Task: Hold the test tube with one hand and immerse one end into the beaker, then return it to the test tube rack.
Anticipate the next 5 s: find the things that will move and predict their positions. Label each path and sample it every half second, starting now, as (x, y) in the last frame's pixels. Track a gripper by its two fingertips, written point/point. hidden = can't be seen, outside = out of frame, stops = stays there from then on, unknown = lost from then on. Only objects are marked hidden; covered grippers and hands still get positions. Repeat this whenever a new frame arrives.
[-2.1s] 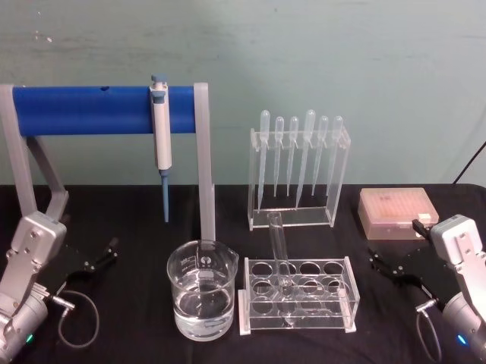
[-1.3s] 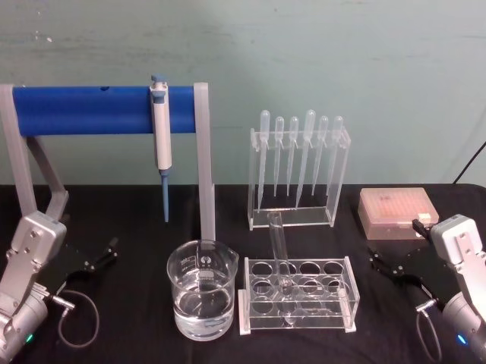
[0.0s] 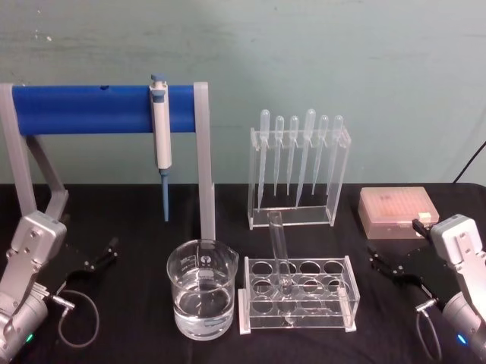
glass test tube: (283, 268) (283, 268) (283, 268) (283, 268) (283, 268) (283, 268) (283, 268) (283, 268) (283, 268) (284, 266) (286, 259)
robot's right gripper: (372, 248)/(414, 224) (372, 248)/(414, 224) (378, 249)/(421, 226) (386, 259)/(432, 232) (364, 276)/(407, 242) (313, 271)/(353, 236) (275, 263)/(312, 229) (255, 257)/(290, 225) (253, 249)/(283, 223) (262, 239)/(277, 227) (269, 230)/(278, 223)

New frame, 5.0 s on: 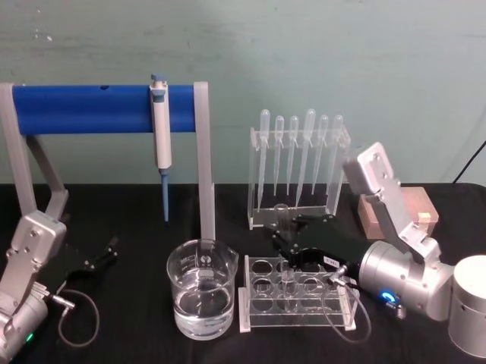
glass test tube: (286, 259) (295, 235) (297, 216) (298, 213) (296, 211) (283, 199) (250, 197) (213, 196) (200, 214) (200, 228) (200, 239)
robot's right gripper: (269, 230)/(278, 223) (283, 202)/(292, 195) (286, 181)/(296, 174) (287, 180)/(296, 173) (286, 181)/(296, 174) (274, 172)/(284, 165) (227, 155)/(237, 147) (194, 166)/(204, 158) (183, 186)/(193, 177) (184, 201)/(194, 192) (183, 212)/(192, 203)

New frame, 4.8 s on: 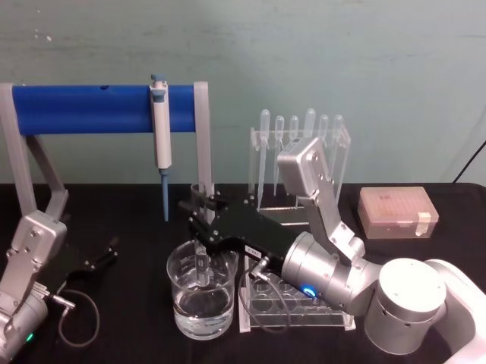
glass test tube: (200, 236) (200, 244) (200, 251) stops
robot's right gripper: (184, 208)/(193, 199) (183, 219)/(192, 210) (183, 227)/(192, 218) (184, 231)/(193, 222) stops

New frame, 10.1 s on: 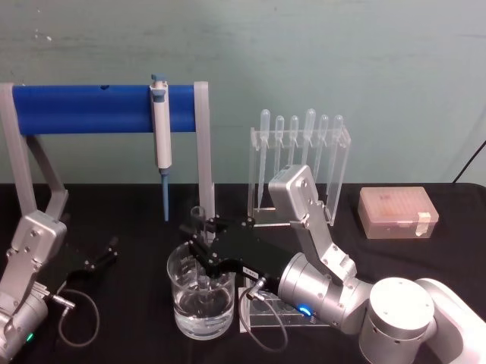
glass test tube: (201, 255) (201, 255) (199, 245) (198, 223) (214, 204) (254, 194) (291, 205) (296, 230) (296, 240) (296, 244) (295, 246)
robot's right gripper: (185, 231)/(194, 222) (185, 231)/(194, 222) (182, 221)/(191, 212) (180, 194)/(190, 184) (184, 168)/(194, 159) (230, 154)/(240, 146) (277, 175)/(287, 167) (285, 200)/(295, 192) (284, 212)/(294, 205) (284, 218)/(293, 210) (284, 218)/(294, 210)

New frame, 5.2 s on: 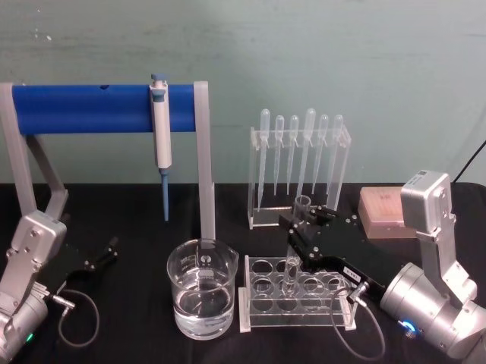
glass test tube: (295, 246) (296, 249) (295, 255) (293, 260) (294, 265) (293, 269) (291, 274) (291, 279) stops
robot's right gripper: (284, 218)/(293, 210) (286, 222)/(296, 214) (282, 230)/(292, 222) (282, 234)/(291, 226) (283, 238)/(292, 231) (282, 244)/(291, 237) (275, 248)/(296, 230) (276, 253)/(315, 222) (317, 260)/(362, 227) (370, 252)/(417, 231) (373, 258)/(420, 243)

